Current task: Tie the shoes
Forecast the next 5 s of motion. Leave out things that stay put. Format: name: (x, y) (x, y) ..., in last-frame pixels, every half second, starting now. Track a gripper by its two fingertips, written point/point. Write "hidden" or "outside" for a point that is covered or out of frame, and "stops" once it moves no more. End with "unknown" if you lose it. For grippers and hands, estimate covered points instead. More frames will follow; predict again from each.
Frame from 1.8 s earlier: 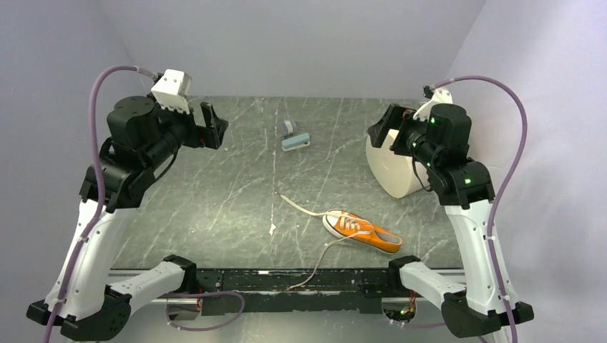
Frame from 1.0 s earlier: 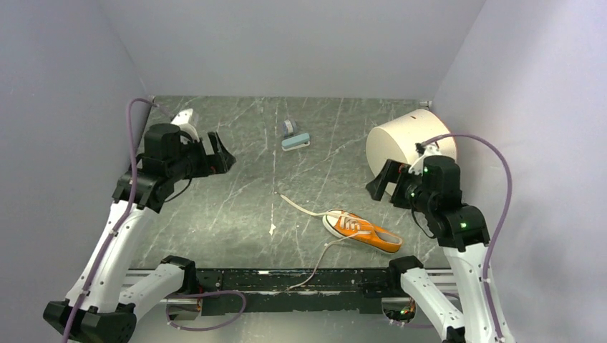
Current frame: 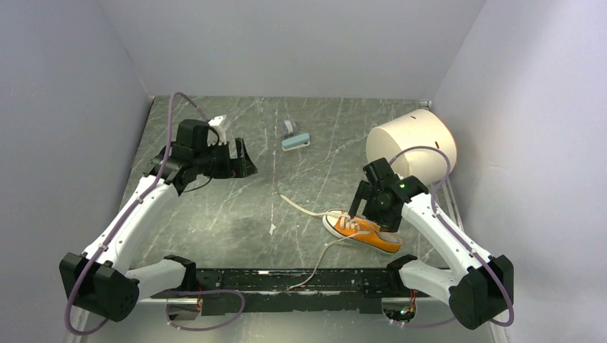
orange sneaker with white laces: (362, 231) (354, 230) (322, 226) (305, 224) (302, 224) (299, 222) (285, 209) (284, 208) (279, 204) (272, 199) (269, 199)
robot's left gripper: (234, 171)/(257, 170) (236, 167)/(260, 170) (231, 167)/(257, 171) (229, 168)/(255, 171) (255, 203)/(276, 200) (277, 211)/(295, 205) (290, 168)/(307, 161) (254, 188)/(273, 186) (279, 235)/(294, 238) (253, 202)/(274, 198) (239, 173)/(259, 167)
robot's right gripper: (354, 217)/(381, 228) (346, 219)/(371, 232) (317, 210)/(341, 223) (277, 178)/(303, 183) (309, 228)/(333, 222) (300, 232)/(319, 230) (276, 207)/(295, 207) (297, 161)/(318, 163) (293, 177)/(309, 181) (291, 207)/(306, 209) (276, 192)/(293, 193)

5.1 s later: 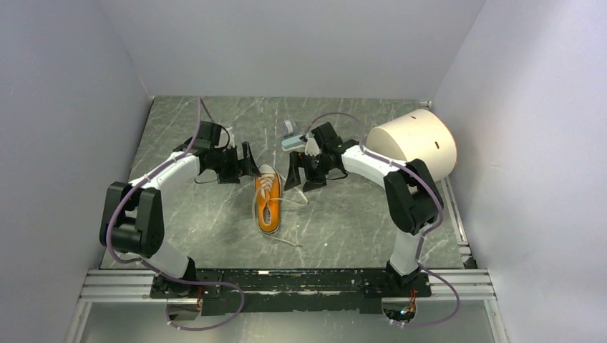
robot's left gripper: (241, 181)/(260, 175) (237, 204)/(253, 201) (251, 210)/(258, 208) (246, 200)/(246, 200) (246, 178)/(246, 178) (249, 182)/(249, 182) (252, 185)/(253, 185) (262, 180)/(262, 181) (268, 179)/(270, 180) (268, 180)/(273, 183) (269, 181)/(275, 184)
robot's right gripper: (285, 189)/(302, 190) (285, 188)/(299, 182) (309, 188)/(309, 188) (312, 174)/(312, 174) (315, 192)/(333, 191) (294, 213)/(302, 199) (294, 205)/(294, 205) (281, 184)/(281, 184) (277, 182)/(277, 182) stops

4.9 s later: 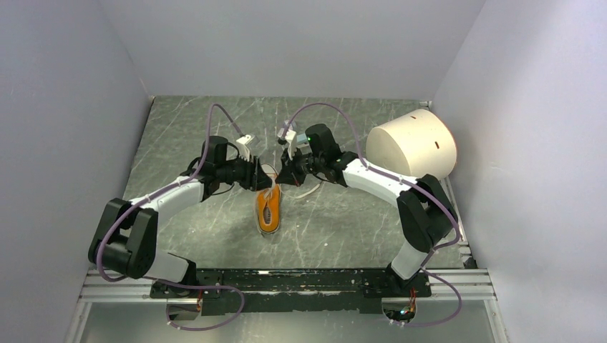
robot's left gripper: (269, 181)/(275, 184) (271, 180)/(276, 184) (274, 180)/(274, 180) (271, 182)/(272, 182) (271, 185)/(271, 185) (270, 185)/(270, 185) (262, 184)/(262, 184) (257, 188)/(257, 188) stops
robot's right gripper: (276, 180)/(276, 180) (275, 182)/(275, 181) (276, 182)/(276, 181) (294, 176)/(309, 175) (306, 182)/(321, 190) (316, 187)/(316, 187) (272, 154)/(272, 154) (229, 160)/(233, 161) (268, 156)/(285, 152) (249, 226)/(259, 212) (243, 221)/(252, 210)

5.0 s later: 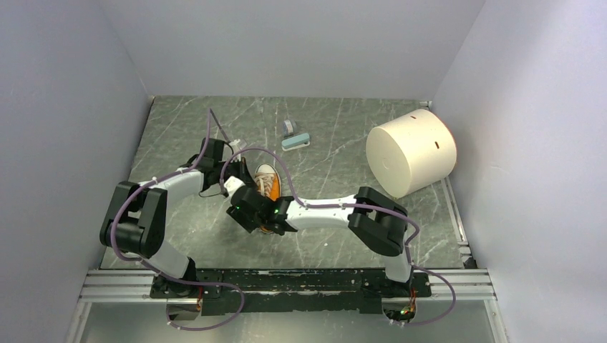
robot's left gripper: (257, 187)/(257, 187) (257, 187)/(257, 187) (256, 187)/(256, 187) (255, 187)/(255, 187) (256, 179)/(256, 179) (261, 180)/(261, 180) (267, 179)/(267, 179) stops
robot's right gripper: (243, 220)/(253, 209) (247, 218)/(254, 210) (248, 215)/(248, 215) (279, 183)/(279, 183) (292, 162)/(292, 162) (282, 159)/(282, 159) (281, 167)/(281, 167) (276, 166)/(276, 166) (292, 177)/(292, 177) (306, 209)/(314, 206) (296, 215)/(305, 209)

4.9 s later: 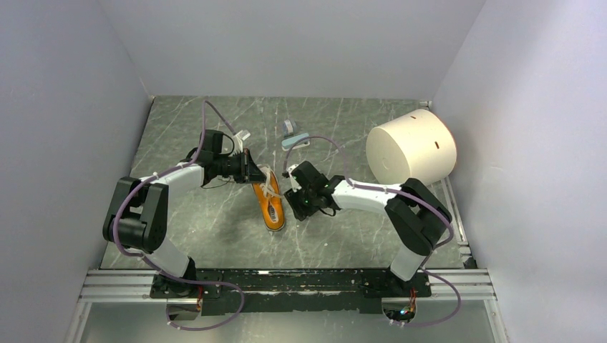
robot's left gripper: (268, 180)/(268, 180) (270, 179)/(270, 179) (271, 179)/(271, 179) (271, 179)/(271, 179) (271, 179)/(271, 179) (263, 181)/(269, 180) (243, 185)/(260, 187) (262, 188)/(273, 190) (259, 188)/(270, 189) (275, 206)/(283, 203) (277, 200)/(282, 198)
robot's right gripper: (296, 216)/(306, 209) (295, 201)/(296, 201) (273, 176)/(273, 176) (266, 183)/(266, 183) (270, 190)/(270, 190) (274, 197)/(274, 197) (276, 195)/(276, 195) (276, 195)/(276, 195) (273, 190)/(273, 190) stops

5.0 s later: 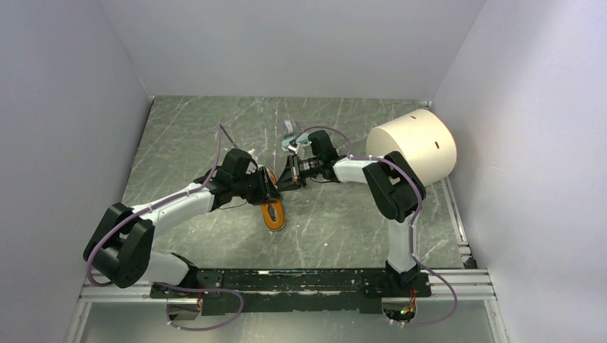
robot's left gripper: (277, 200)/(283, 198) (279, 199)/(279, 198) (276, 200)/(276, 200) (277, 200)/(277, 199) (282, 195)/(282, 195) (246, 180)/(265, 182) (227, 184)/(244, 196) (248, 182)/(249, 183) (227, 167)/(227, 167) (211, 198)/(211, 198) (200, 206)/(200, 206)
robot's right gripper: (273, 190)/(273, 190) (274, 191)/(274, 191) (284, 177)/(293, 179) (280, 188)/(294, 194) (263, 191)/(273, 198) (277, 194)/(277, 194) (274, 189)/(274, 189) (273, 184)/(273, 184) (290, 195)/(290, 195) (321, 195)/(321, 195) (347, 189)/(348, 189)

